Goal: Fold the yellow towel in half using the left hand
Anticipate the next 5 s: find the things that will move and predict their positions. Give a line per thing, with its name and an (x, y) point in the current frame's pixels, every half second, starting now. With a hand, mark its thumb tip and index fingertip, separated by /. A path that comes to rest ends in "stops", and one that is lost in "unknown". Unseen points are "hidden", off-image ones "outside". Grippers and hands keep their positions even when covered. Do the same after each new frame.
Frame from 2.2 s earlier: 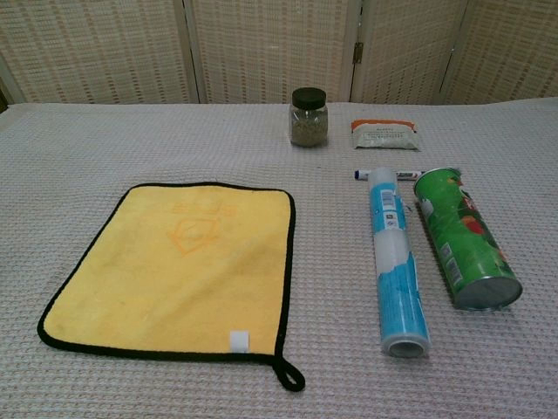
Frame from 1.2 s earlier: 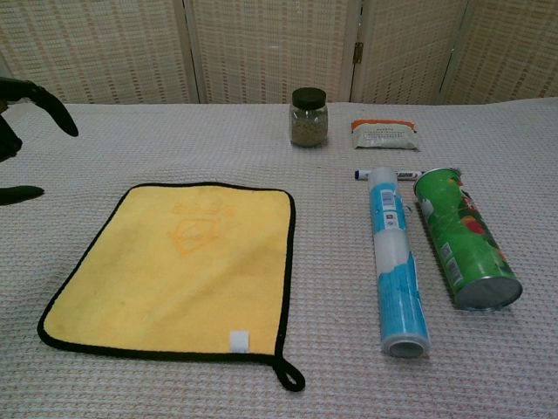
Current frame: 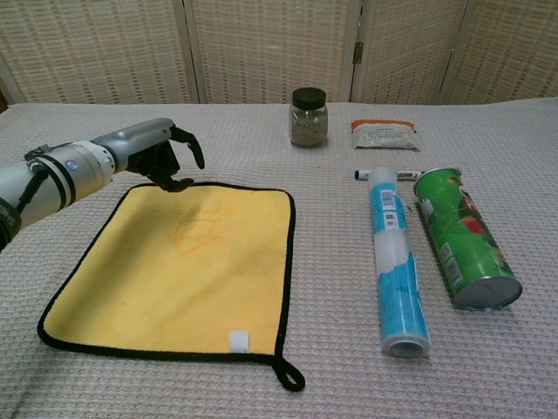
yellow towel with dark grey backing: (180, 274) (180, 274) (180, 274) (180, 274) (180, 271) (180, 273) (177, 282) (173, 299) (172, 303) stops
left robot hand: (193, 181)/(202, 168) (203, 189)/(210, 176) (205, 193)/(211, 182) (206, 197)/(207, 187) (206, 191)/(199, 186) (205, 196)/(198, 191) (187, 229)/(181, 222) (167, 294)/(160, 287) (155, 322)/(149, 314) (143, 327)/(136, 318) (140, 326)/(134, 317)

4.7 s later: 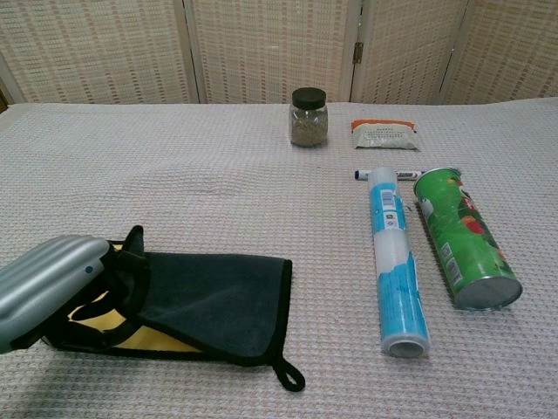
left robot hand: (139, 324)/(132, 315) (141, 328)/(135, 319) (149, 338)/(186, 222) (145, 321)/(189, 208) (170, 263)/(216, 214) (177, 260)/(212, 228) (170, 253)/(195, 233) (158, 259)/(185, 243) (164, 264)/(184, 252) (161, 260)/(166, 255) (133, 261)/(137, 254)

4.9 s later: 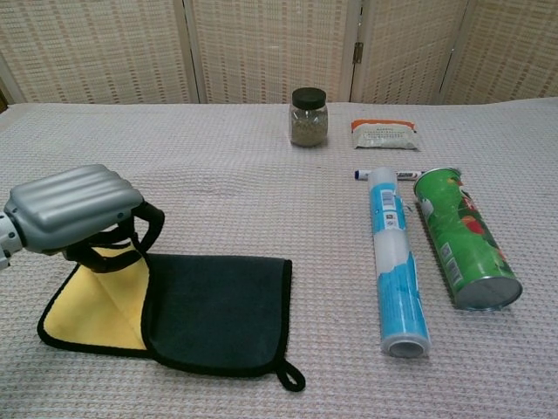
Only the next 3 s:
left robot hand: (139, 254)/(144, 248) (105, 288)/(112, 279) (73, 314)/(82, 304) (43, 317)/(52, 307) (34, 338)/(41, 329) (30, 341)/(75, 299) (6, 309)/(52, 258)

